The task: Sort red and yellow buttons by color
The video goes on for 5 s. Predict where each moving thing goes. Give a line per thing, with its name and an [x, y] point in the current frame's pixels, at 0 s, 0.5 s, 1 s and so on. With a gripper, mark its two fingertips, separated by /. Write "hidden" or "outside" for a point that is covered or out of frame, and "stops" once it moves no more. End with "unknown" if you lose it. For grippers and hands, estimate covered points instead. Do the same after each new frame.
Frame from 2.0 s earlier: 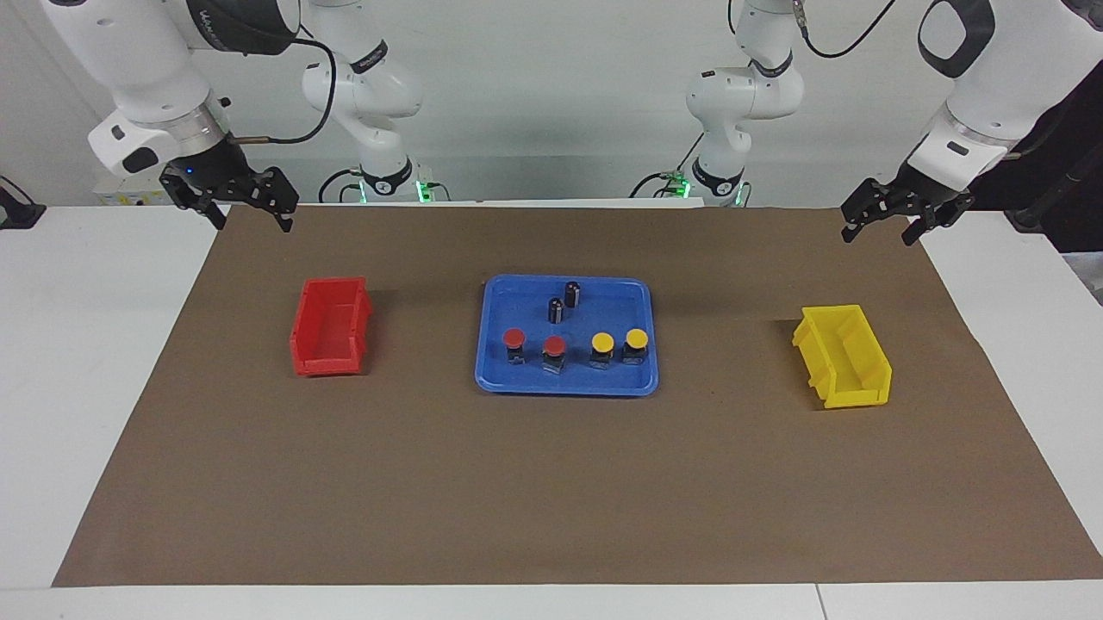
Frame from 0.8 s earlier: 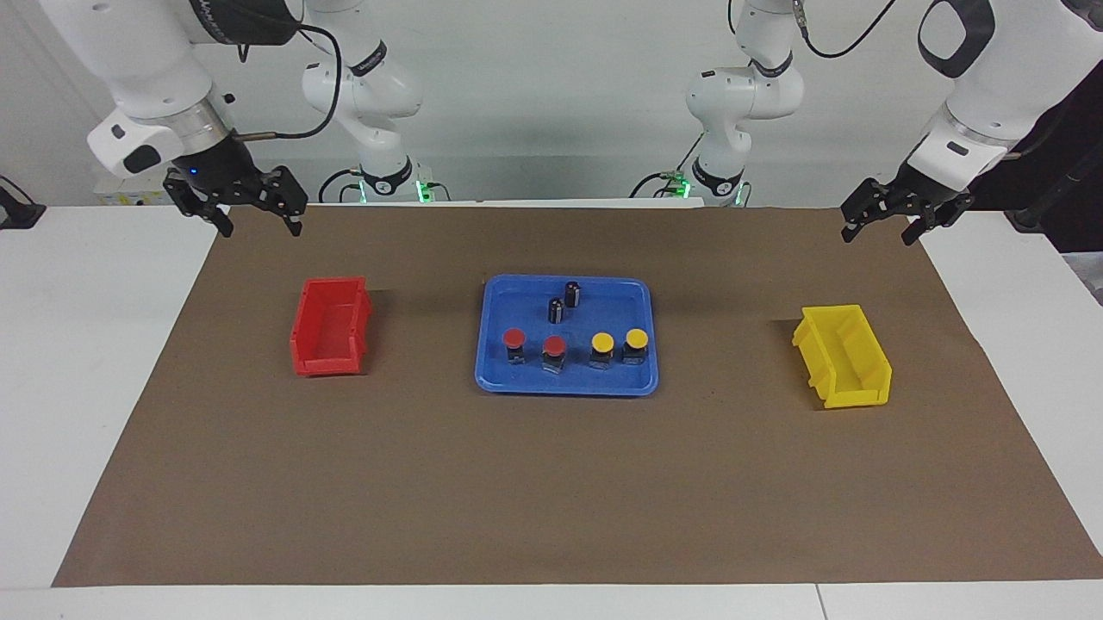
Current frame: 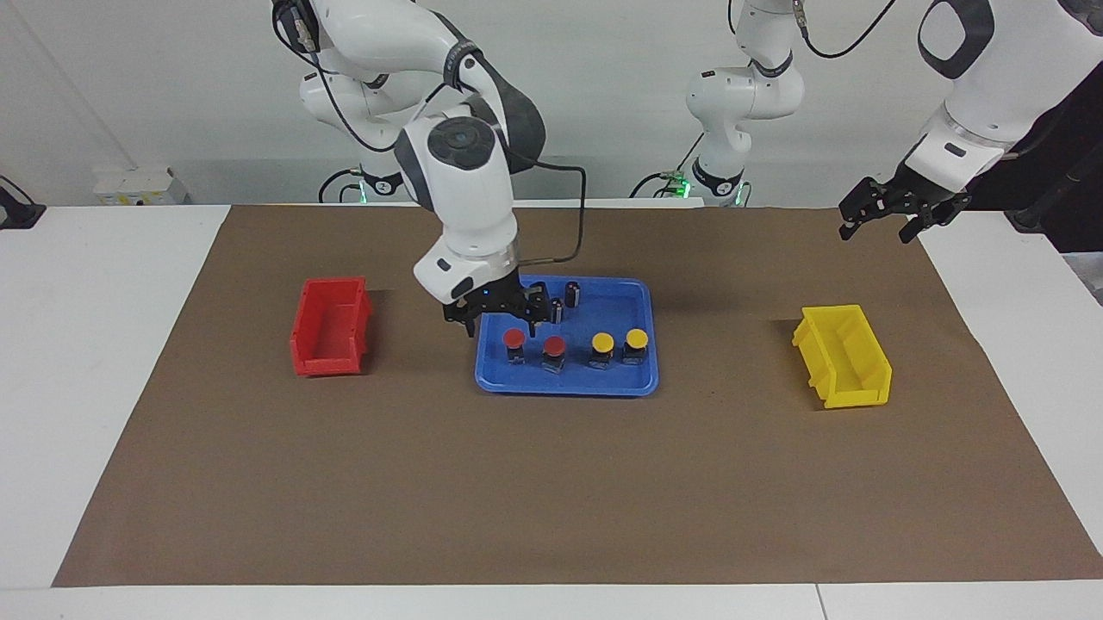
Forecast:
red push button: [514, 346] [514, 346] [514, 346] [514, 346] [482, 333] [366, 301] [340, 302] [329, 305] stops
yellow push button: [636, 346] [636, 346] [636, 346] [636, 346] [636, 346] [636, 346] [636, 346] [636, 347] [636, 347] [658, 336] [751, 328]
robot's left gripper: [847, 235]/[902, 237] [864, 234]/[923, 232] [863, 234]/[922, 232] [868, 234]/[926, 232] [858, 246]/[916, 243] [716, 300]/[757, 295] [635, 337]/[672, 332] [622, 340]/[657, 336] [623, 346]/[653, 342] [633, 340]/[653, 336] [790, 331]/[811, 327]
robot's right gripper: [480, 336]/[535, 336] [481, 337]/[526, 338] [489, 340]/[526, 340] [499, 342]/[521, 342] [449, 325]/[472, 325] [337, 296]/[361, 296] [311, 300]/[334, 299] [316, 302]/[338, 300] [321, 309]/[341, 308] [313, 309]/[345, 307] [370, 303]/[411, 300]

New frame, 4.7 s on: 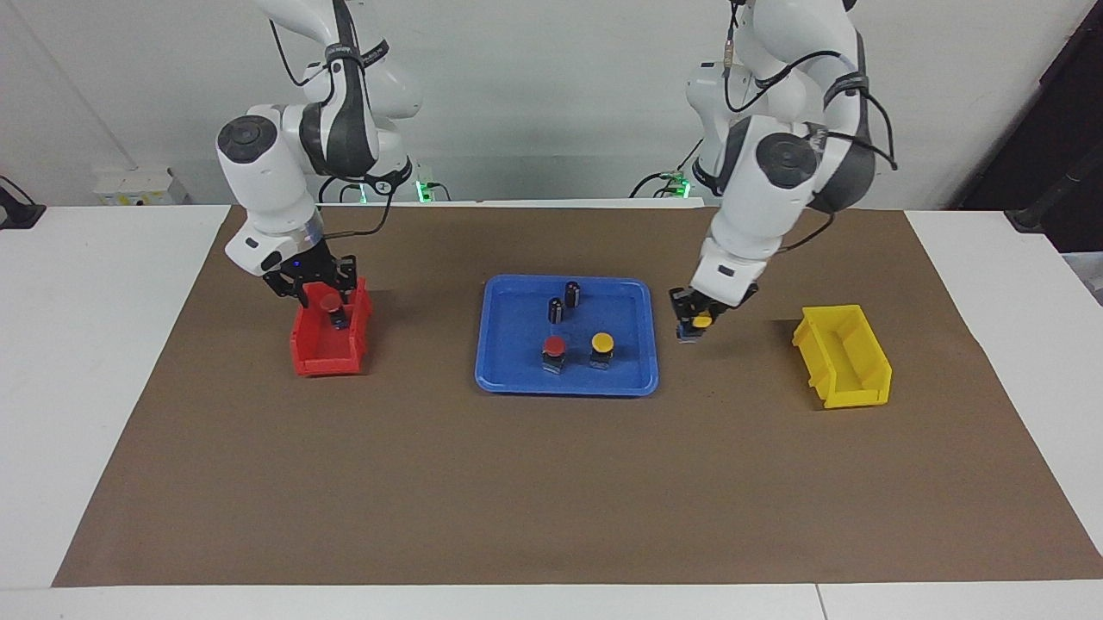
red push button: [553, 353] [553, 353] [553, 353] [553, 353] [552, 353] [501, 340] [402, 328] [323, 330] [327, 334] [331, 338] [334, 339]
yellow push button: [695, 327] [805, 329] [873, 332] [852, 337] [842, 341] stops
robot's left gripper: [685, 327]/[706, 322] [858, 326]/[878, 322] [872, 330]/[892, 327] [849, 336]/[867, 333] [834, 341]/[852, 338] [827, 342]/[860, 338] [824, 321]/[873, 318] [673, 318]/[724, 316] [604, 351]/[652, 348] [582, 353]/[625, 349] [593, 355]/[613, 352]
robot's right gripper: [308, 305]/[344, 302] [447, 311]/[489, 308] [537, 344]/[575, 344] [536, 352]/[572, 351] [540, 351]/[562, 350] [509, 342]/[532, 344] [344, 303]/[369, 304] [301, 326]/[325, 324] [309, 333]/[332, 329] [317, 339]/[338, 335] [318, 340]/[340, 337]

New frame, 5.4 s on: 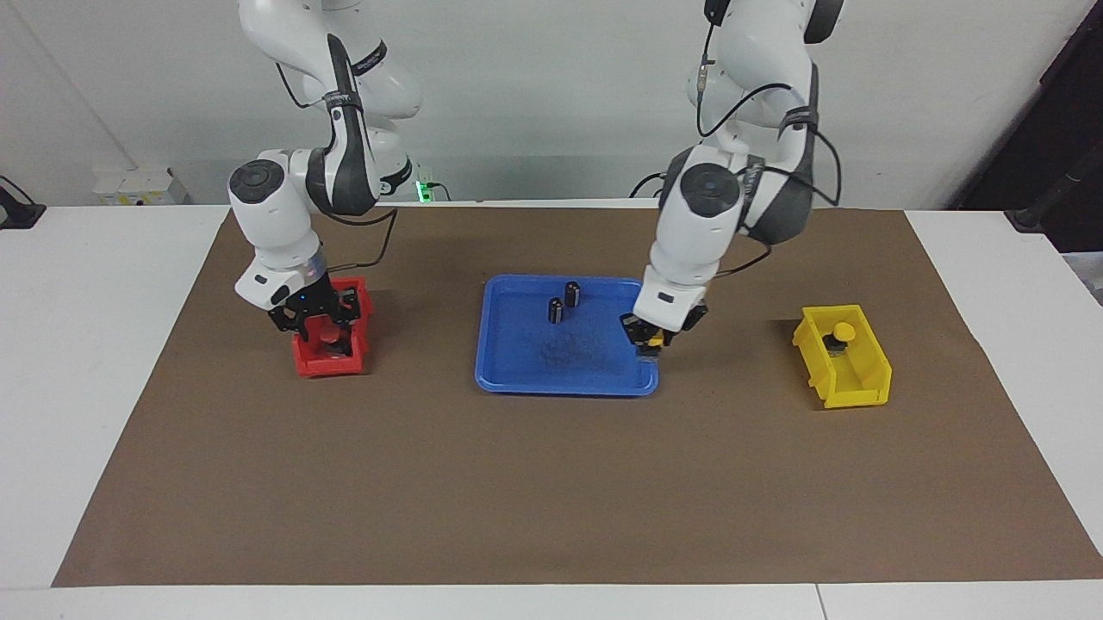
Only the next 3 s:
yellow push button: [650, 346] [862, 348] [875, 357] [858, 368] stops
robot's left gripper: [643, 350]/[664, 344] [868, 347]/[890, 344] [876, 354]/[898, 354] [856, 367]/[877, 366] [846, 376]/[866, 376] [847, 376]/[869, 375] [851, 372]/[887, 372]
robot's right gripper: [307, 339]/[348, 332] [270, 303]/[325, 295] [219, 229]/[284, 225] [198, 223]/[265, 218] stops

